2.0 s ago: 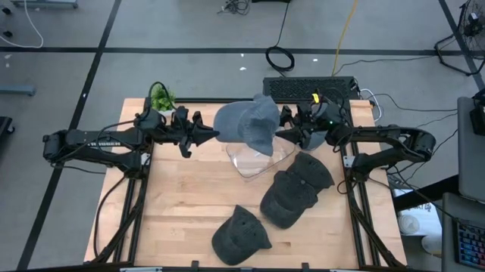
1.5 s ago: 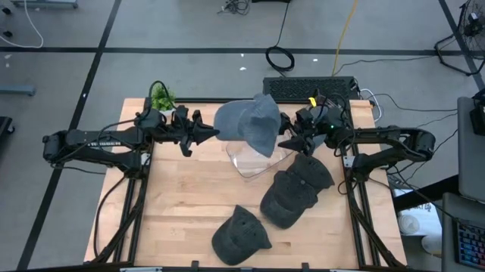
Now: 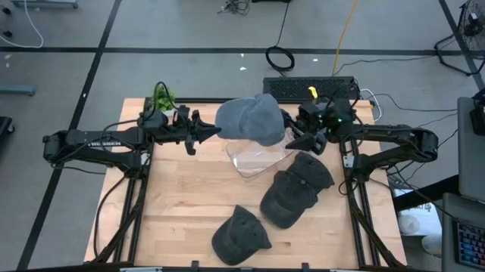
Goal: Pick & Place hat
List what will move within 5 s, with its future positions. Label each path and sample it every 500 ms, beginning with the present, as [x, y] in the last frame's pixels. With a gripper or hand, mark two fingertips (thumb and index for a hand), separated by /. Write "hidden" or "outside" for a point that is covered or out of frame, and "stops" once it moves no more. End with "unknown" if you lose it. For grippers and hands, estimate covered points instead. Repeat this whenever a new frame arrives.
blue-gray baseball cap: [251, 121] [251, 121] [251, 122] [275, 121] [300, 120] [314, 122] stops
robot's left gripper: [221, 128]/[221, 128] [221, 127]/[221, 128] [221, 127]/[221, 128] [211, 115]/[212, 123] stops
robot's right gripper: [286, 146]/[272, 136] [268, 146]/[259, 135] [264, 141]/[264, 141] [277, 125]/[277, 125] [300, 108]/[300, 108] [311, 117]/[311, 117] [311, 129]/[311, 129] [308, 134]/[308, 134] [308, 121]/[308, 121] [313, 117]/[313, 117] [315, 114]/[315, 114]

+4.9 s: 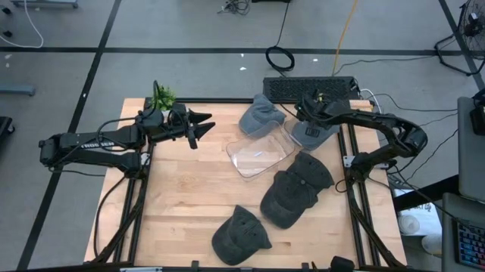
blue-gray baseball cap: [314, 123] [313, 123] [312, 123] [312, 123] [312, 122] [312, 121] [312, 120] [312, 119] [312, 119] [309, 113] [308, 119]
robot's right gripper: [315, 114]/[315, 113] [309, 115]/[311, 110] [310, 109]/[318, 98] [307, 108]/[317, 98] [319, 133]/[319, 132] [325, 130]/[325, 130] [321, 123]/[321, 123] [333, 134]/[333, 134] [332, 130]/[332, 130] [324, 123]/[324, 123] [325, 129]/[325, 129]

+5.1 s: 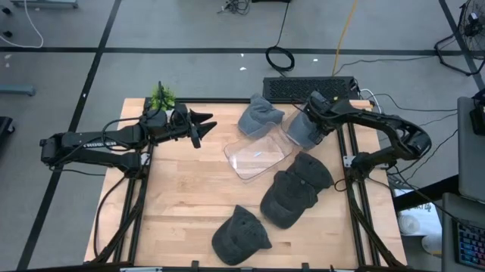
blue-gray baseball cap: [259, 117] [259, 117] [259, 117] [259, 117] [259, 117] [259, 117] [259, 117] [250, 112] [247, 109] [253, 119] [260, 133]
human hand: outside outside outside outside outside [233, 270]/[239, 259] [232, 270]/[238, 263] [224, 270]/[228, 266] outside outside outside
robot's left gripper: [213, 115]/[217, 123] [213, 117]/[217, 124] [208, 113]/[216, 121] [229, 105]/[236, 111] [253, 110]/[255, 121] [255, 112]/[257, 122] [256, 117]/[256, 122] [246, 116]/[246, 116] [248, 108]/[248, 108] [249, 130]/[249, 130] [257, 150]/[257, 150]
robot's right gripper: [325, 129]/[325, 129] [327, 124]/[327, 124] [295, 122]/[296, 121] [285, 132]/[288, 123] [285, 134]/[288, 124] [286, 135]/[288, 125] [286, 135]/[288, 125] [286, 136]/[288, 126] [286, 135]/[288, 126] [287, 136]/[287, 129] [287, 131]/[284, 125]

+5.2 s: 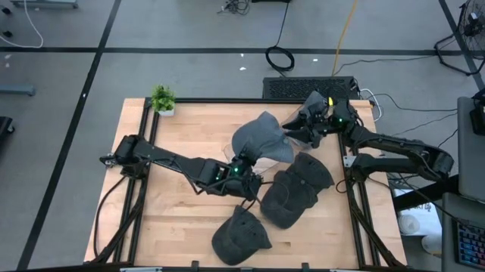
blue-gray baseball cap: [262, 138] [263, 138] [264, 138] [263, 136] [269, 137] [287, 142] [297, 129] [305, 122] [308, 122] stops
robot's left gripper: [257, 149]/[257, 149] [260, 148]/[260, 149] [258, 144]/[258, 145] [256, 135]/[256, 135] [256, 134]/[256, 135] [259, 137]/[259, 142] [255, 140]/[255, 145] [258, 148]/[257, 152] stops
robot's right gripper: [285, 133]/[282, 127] [283, 151]/[275, 145] [281, 153]/[274, 146] [273, 153]/[269, 145] [271, 147]/[271, 146] [282, 137]/[282, 137] [296, 113]/[296, 113] [306, 99]/[306, 99] [311, 106]/[311, 106] [304, 116]/[304, 116] [308, 113]/[308, 113]

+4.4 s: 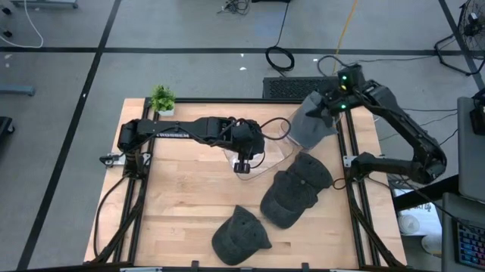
robot's right gripper: [306, 115]/[306, 115] [306, 115]/[306, 115] [305, 112]/[305, 112] [311, 110]/[315, 106] [308, 110]/[317, 103] [320, 129]/[320, 129] [322, 137]/[322, 137] [321, 130]/[321, 130] [320, 129]/[320, 129] [306, 128]/[306, 128] [308, 160]/[308, 155]

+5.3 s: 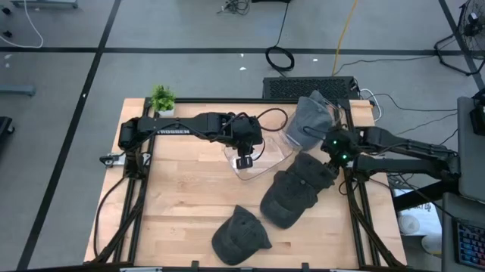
black baseball cap: [308, 176] [307, 176] [302, 178] [302, 178] [302, 178] [302, 178] [302, 178] [301, 178] [295, 180] [287, 180] [281, 178]
black baseball cap: [288, 199] [288, 199] [283, 202] [283, 202] [283, 202] [283, 202] [283, 202] [283, 202] [278, 204] [270, 204] [264, 204]
robot's right gripper: [321, 175]/[326, 168] [316, 178]/[322, 173] [306, 178]/[308, 175] [318, 183]/[324, 180] [320, 181]/[326, 179] [305, 177]/[308, 176] [306, 181]/[311, 181] [322, 178]/[332, 175] [314, 185]/[323, 184] [294, 188]/[299, 186] [289, 181]/[288, 179]

